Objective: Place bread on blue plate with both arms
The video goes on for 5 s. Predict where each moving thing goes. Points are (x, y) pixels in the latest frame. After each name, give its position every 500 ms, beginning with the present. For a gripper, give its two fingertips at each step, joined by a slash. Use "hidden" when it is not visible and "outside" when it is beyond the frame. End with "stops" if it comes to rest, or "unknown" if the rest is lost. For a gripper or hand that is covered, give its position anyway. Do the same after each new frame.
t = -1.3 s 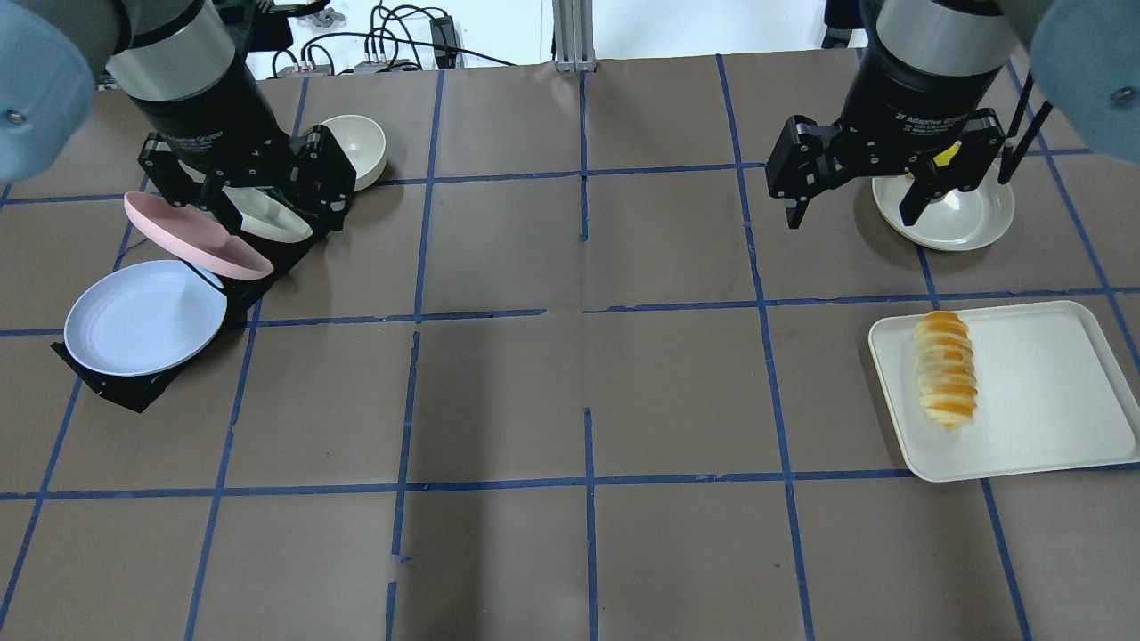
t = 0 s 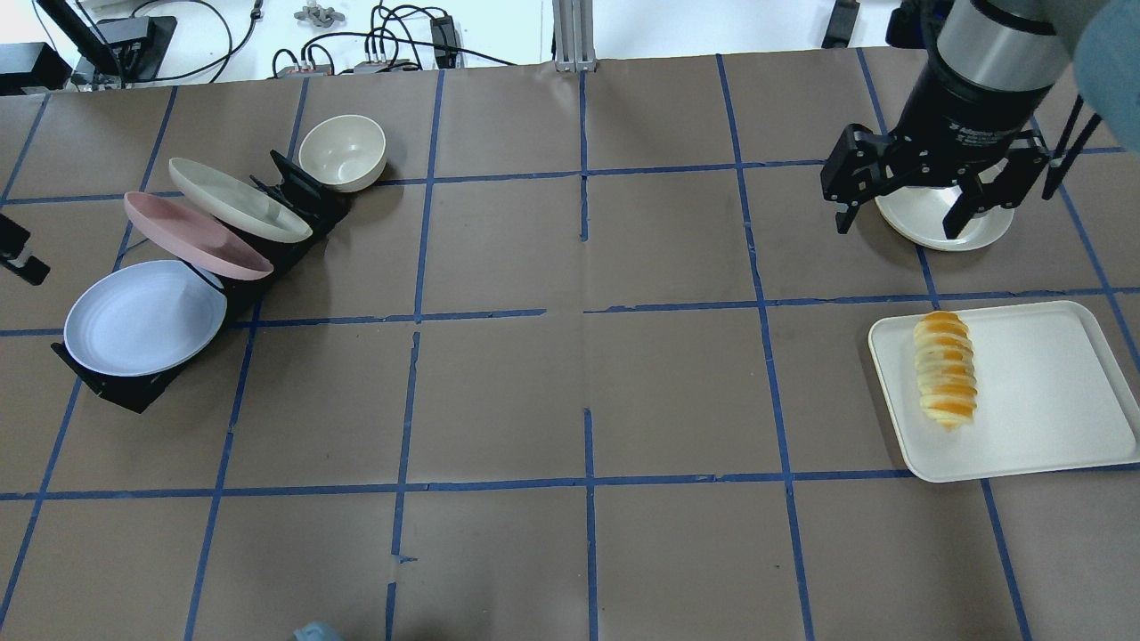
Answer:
blue plate: (144, 317) (144, 317) (144, 317) (144, 317) (144, 317) (136, 314) (115, 317) (125, 318) (220, 313) (345, 306) (442, 299)
golden bread loaf: (946, 369) (946, 369) (946, 369) (946, 369) (946, 369) (943, 364) (969, 345) (1015, 308) (1003, 272) (927, 261) (858, 261)
robot's left gripper: outside/(43, 276) outside/(4, 303) (43, 309)/(81, 308) (82, 303)/(116, 305) (94, 304)/(105, 305) (88, 293)/(91, 293) (61, 288)/(64, 288) (41, 295)/(45, 295) (144, 288)/(148, 288) (311, 274)/(316, 273) (440, 256)/(443, 255)
robot's right gripper: (842, 227)/(941, 232) (907, 277)/(987, 277) (908, 341)/(976, 343) (922, 357)/(988, 364) (913, 361)/(970, 368) (917, 359)/(948, 361) (947, 336)/(960, 337) (999, 314)/(1011, 314) (992, 254)/(1007, 255) (860, 241)/(872, 241) (786, 242)/(797, 241)

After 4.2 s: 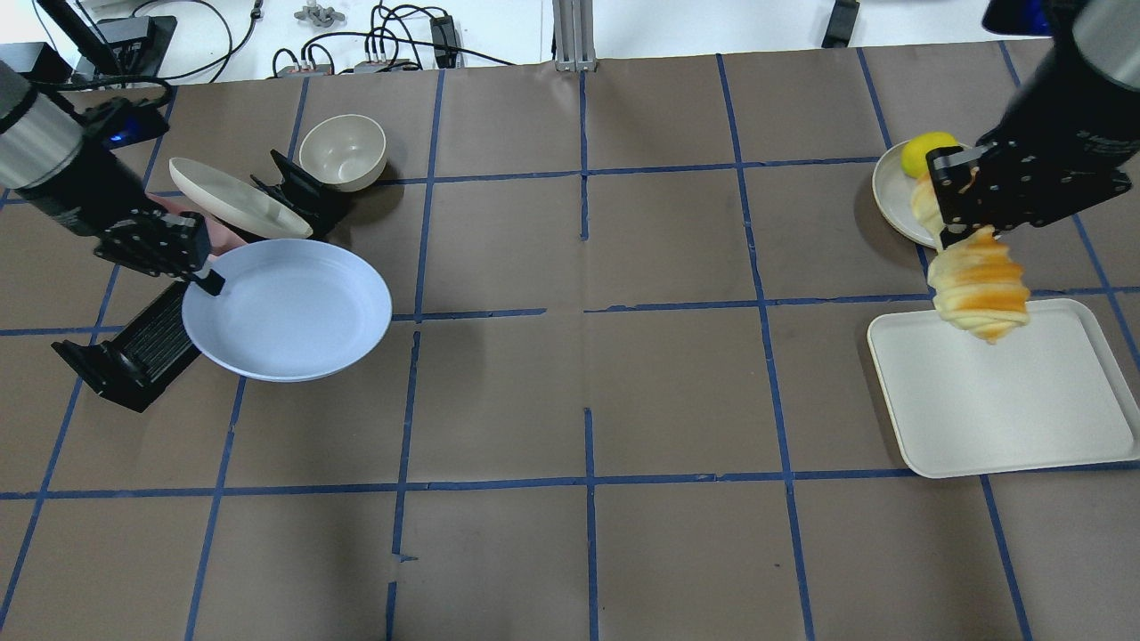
blue plate: (287, 310) (383, 303) (480, 296) (568, 291) (578, 300) stops
golden bread loaf: (969, 262) (900, 261) (831, 261) (763, 260) (699, 258) (643, 259) (603, 273) stops
robot's left gripper: (213, 288)/(217, 288) (372, 262)/(376, 261) (470, 257)/(473, 256) (510, 273)/(515, 273) (508, 265)/(539, 265) (386, 242)/(446, 238) (251, 246)/(335, 252) (231, 251)/(323, 248) (237, 237)/(330, 231) (243, 229)/(337, 224) (247, 236)/(340, 231)
robot's right gripper: (946, 247)/(961, 248) (813, 240)/(824, 239) (774, 245)/(785, 243) (748, 238)/(758, 236) (686, 235)/(694, 234) (628, 238)/(636, 236) (588, 255)/(595, 253) (588, 269)/(596, 267) (570, 276)/(616, 265) (580, 221)/(645, 208) (676, 70)/(752, 64)

